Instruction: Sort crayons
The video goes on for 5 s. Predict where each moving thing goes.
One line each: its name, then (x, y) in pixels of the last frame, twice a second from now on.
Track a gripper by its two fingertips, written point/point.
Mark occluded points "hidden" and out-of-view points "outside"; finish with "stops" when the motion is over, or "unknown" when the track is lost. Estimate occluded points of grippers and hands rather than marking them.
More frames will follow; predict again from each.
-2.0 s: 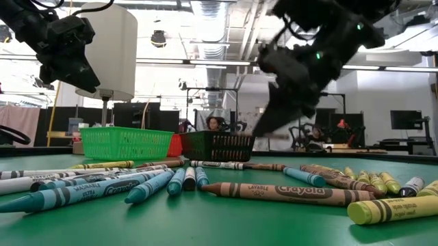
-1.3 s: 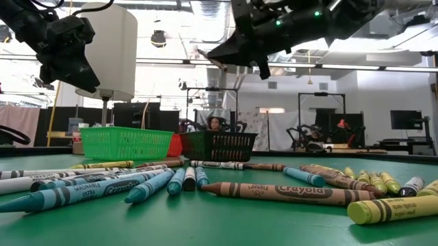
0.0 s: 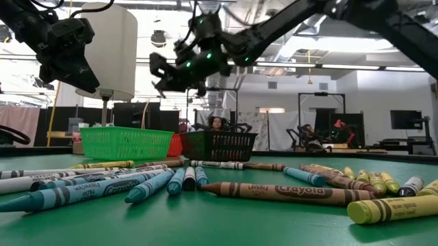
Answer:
brown crayon: (259, 166) (259, 166) (259, 166) (259, 166) (259, 166) (259, 166) (259, 166) (259, 166) (260, 166) (259, 166) (253, 161)
robot's right gripper: (158, 89)/(158, 89) (155, 123)/(156, 123) (163, 134)/(164, 135) (161, 131)/(166, 132) (192, 51)/(195, 52) (281, 41)/(283, 42) (310, 87)/(312, 88) (256, 132)/(259, 133) (255, 167)/(258, 166) (259, 168)/(260, 168) (256, 165)/(256, 165)

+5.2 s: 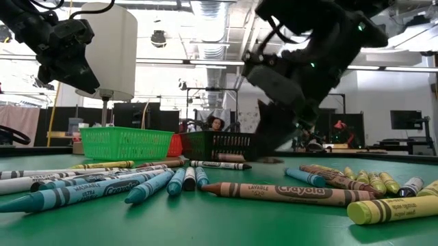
brown crayon: (250, 159) (224, 131) (190, 96) (190, 89) (187, 88) (183, 86) (166, 109) (158, 123) (159, 127) hidden hidden
robot's left gripper: (97, 91)/(101, 86) (97, 91)/(101, 86) (97, 91)/(101, 86) (97, 91)/(101, 86) (97, 91)/(101, 86) (97, 91)/(101, 86) (97, 91)/(101, 86) (104, 81)/(108, 76) (107, 72)/(106, 63) (101, 78)/(98, 70) (101, 84)/(96, 77)
robot's right gripper: (248, 157)/(248, 157) (222, 128)/(222, 128) (190, 94)/(190, 95) (191, 89)/(191, 89) (195, 82)/(195, 82) (186, 79)/(186, 79) (164, 110)/(164, 110) (161, 124)/(161, 124) (162, 127)/(163, 127) (164, 130)/(167, 131) (166, 109)/(169, 110)

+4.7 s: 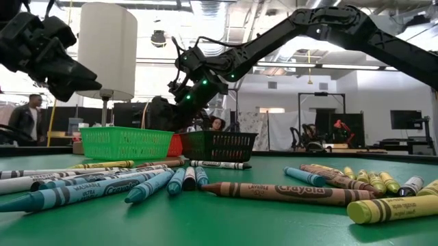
robot's left gripper: (101, 87)/(98, 79) (97, 95)/(94, 88) (81, 96)/(73, 85) (76, 96)/(67, 85) (76, 96)/(68, 85) (77, 96)/(68, 85) (79, 96)/(70, 85) (80, 96)/(71, 86) (82, 97)/(73, 87) stops
robot's right gripper: (164, 129)/(167, 129) (178, 89)/(181, 89) (216, 54)/(217, 56) (234, 121)/(236, 123) (237, 130)/(239, 131) (167, 83)/(167, 85) (164, 81)/(163, 83) (156, 79)/(156, 81) (156, 127)/(155, 125) (164, 135)/(160, 131) (163, 151)/(158, 146)

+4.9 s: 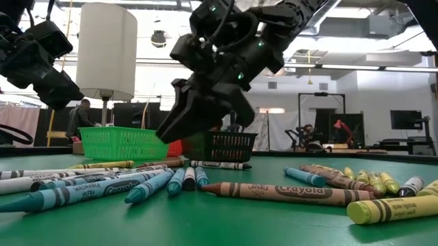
brown crayon: (162, 164) (175, 164) (178, 165) (179, 165) (179, 165) (180, 165) (175, 160) (154, 128) (134, 91) (131, 71) (146, 73)
black crayon with pale wrapper: (220, 165) (227, 165) (227, 165) (229, 165) (231, 165) (235, 166) (245, 167) stops
robot's right gripper: (162, 141)/(157, 136) (157, 166)/(151, 160) (166, 131)/(157, 128) (176, 152)/(164, 147) (183, 171)/(170, 166) (181, 173)/(177, 172) (176, 164)/(176, 164) (149, 123)/(149, 122) (129, 81)/(129, 82) (129, 67)/(129, 67) (146, 68)/(146, 68)

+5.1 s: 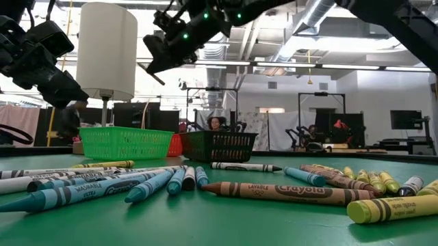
brown crayon: (151, 74) (160, 111) hidden hidden hidden hidden hidden hidden hidden hidden hidden
robot's right gripper: (151, 71)/(151, 71) (160, 109)/(160, 109) (165, 130)/(165, 130) (165, 137)/(166, 137) (160, 116)/(164, 116) (198, 32)/(201, 33) outside/(261, 3) (288, 7)/(284, 19) (290, 64)/(284, 76) (294, 111)/(285, 122) (300, 169)/(284, 173)

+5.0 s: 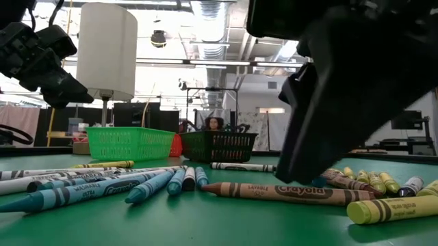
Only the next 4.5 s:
brown crayon: (289, 193) (276, 190) (269, 187) (271, 186) (255, 168) (210, 127) (166, 85) (162, 74) (159, 91) (154, 109)
robot's right gripper: (300, 169)/(284, 173) (299, 175)/(284, 175) (301, 203)/(289, 193) (294, 200)/(292, 199) (275, 173)/(274, 173) (232, 119)/(232, 119) (165, 83)/(166, 84) (162, 65)/(162, 65) (159, 92)/(159, 92) (161, 115)/(161, 115)

